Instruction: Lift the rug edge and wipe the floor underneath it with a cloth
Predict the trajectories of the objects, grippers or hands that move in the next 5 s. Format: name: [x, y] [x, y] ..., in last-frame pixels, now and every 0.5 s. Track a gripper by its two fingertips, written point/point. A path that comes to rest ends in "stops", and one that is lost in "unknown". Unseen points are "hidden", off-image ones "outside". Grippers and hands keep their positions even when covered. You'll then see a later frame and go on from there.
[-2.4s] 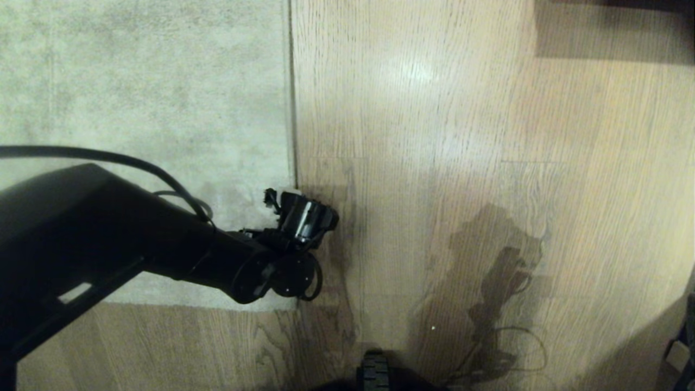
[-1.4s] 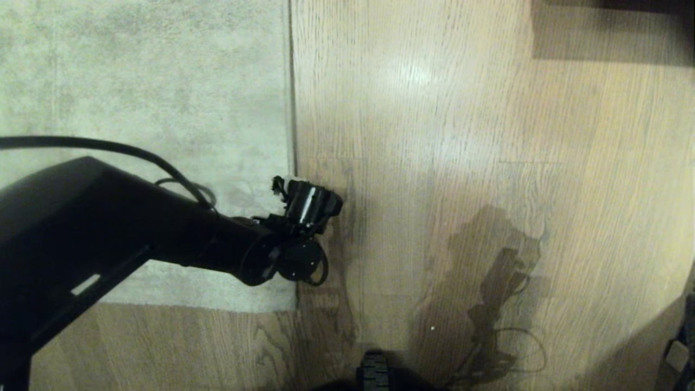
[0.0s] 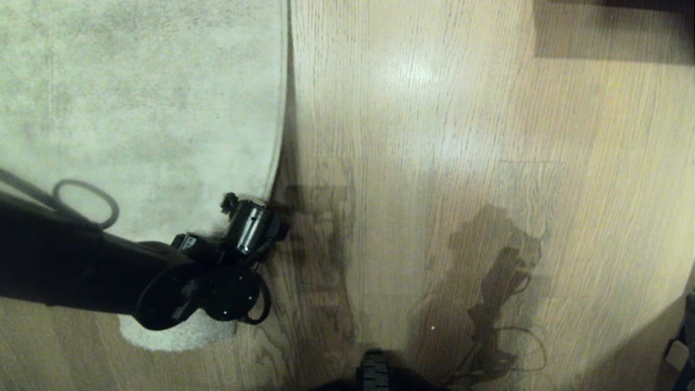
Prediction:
light grey rug: [142, 157] [142, 155] [141, 153] [141, 152] [140, 151] [140, 150] [140, 148] [138, 146] stops
robot's left gripper: [185, 255]/[239, 273] [196, 270]/[251, 289] [174, 303]/[228, 328] [169, 300]/[226, 320] [186, 305]/[220, 314] [202, 305]/[207, 307] [202, 306]/[207, 307] [196, 315]/[201, 316] [183, 320]/[188, 321] stops

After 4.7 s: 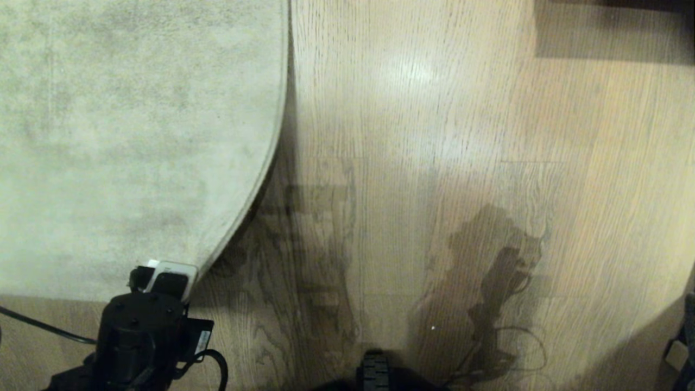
light grey rug: [135, 144] [136, 144] [143, 147] [150, 151] [156, 153] [162, 150] [168, 144] stops
robot's left gripper: [184, 318]/[190, 318] [183, 318]/[189, 319] [183, 318]/[188, 319] [182, 318]/[188, 319] [181, 316]/[186, 316] [183, 281]/[188, 282] [177, 212]/[182, 212] [181, 214]/[186, 215] [186, 245]/[191, 245] [190, 222]/[195, 222] [191, 206]/[196, 206]

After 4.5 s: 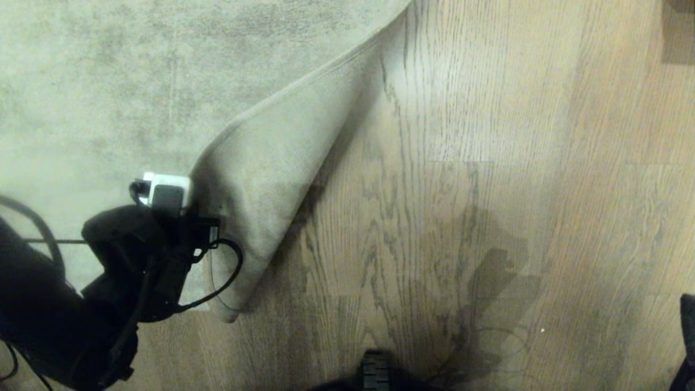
light blue and grey cloth: [690, 339] [689, 340] [689, 340] [685, 341] [676, 343] [611, 317] [496, 275] [388, 266] [336, 250] [338, 226] [354, 202]
robot's left gripper: [191, 221]/[196, 221] [190, 206]/[195, 207] [181, 209]/[186, 209] [180, 210]/[185, 210] [183, 213]/[188, 213] [186, 216]/[191, 216] stops
robot's right gripper: outside outside outside outside outside [632, 318]/[633, 316] [507, 267]/[508, 266] [391, 261]/[392, 260] [339, 247]/[340, 246] [334, 230]/[335, 229] [359, 202]/[360, 201]

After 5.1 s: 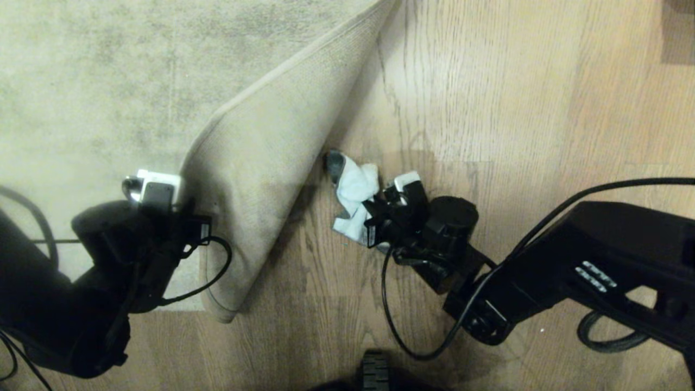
light blue and grey cloth: [356, 199] [384, 159] [320, 210] [265, 284] [257, 301] [287, 266] [317, 230] [349, 184] [367, 169] [322, 253] [296, 309]
robot's right gripper: [364, 196]/[365, 195] [392, 157]/[394, 156] [337, 199]/[339, 198] [271, 296]/[273, 294] [264, 323]/[265, 321] [296, 275]/[298, 274] [329, 229]/[330, 229] [367, 176]/[368, 176] [390, 157]/[392, 156] [338, 253]/[340, 252] [311, 310]/[313, 309]

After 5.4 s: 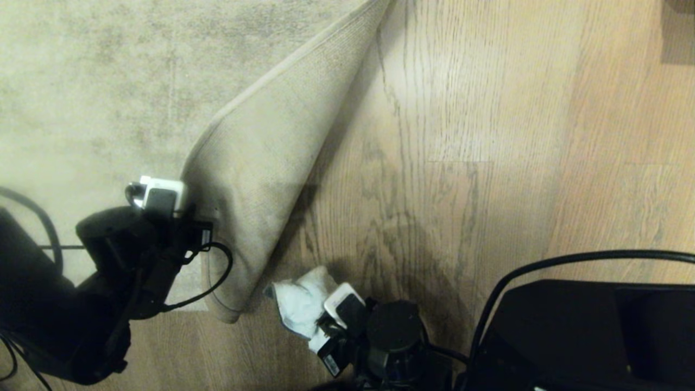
light blue and grey cloth: [305, 306] [340, 252] [370, 205] [400, 158] [457, 112] [541, 93] [614, 119] [645, 221] [664, 331] [675, 376] [681, 367]
robot's right gripper: [319, 307]/[320, 306] [352, 248]/[353, 248] [372, 203]/[373, 203] [402, 156]/[403, 156] [469, 102]/[471, 101] [560, 76]/[562, 76] [636, 99]/[638, 99] [670, 210]/[672, 209] outside outside outside

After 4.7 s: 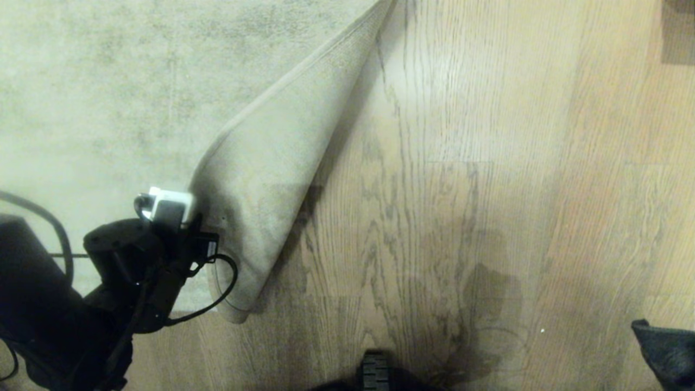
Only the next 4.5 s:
light grey rug: [165, 146] [165, 146] [165, 146] [165, 146] [169, 144] [173, 142] [175, 142] [176, 141] [176, 141] [198, 154]
robot's left gripper: [195, 236]/[200, 237] [195, 237]/[199, 237] [195, 236]/[199, 237] [194, 236]/[199, 237] [196, 226]/[201, 226] [196, 208]/[201, 208] [182, 199]/[188, 200] [157, 193]/[190, 196] [128, 183]/[189, 187] [94, 173]/[173, 175]

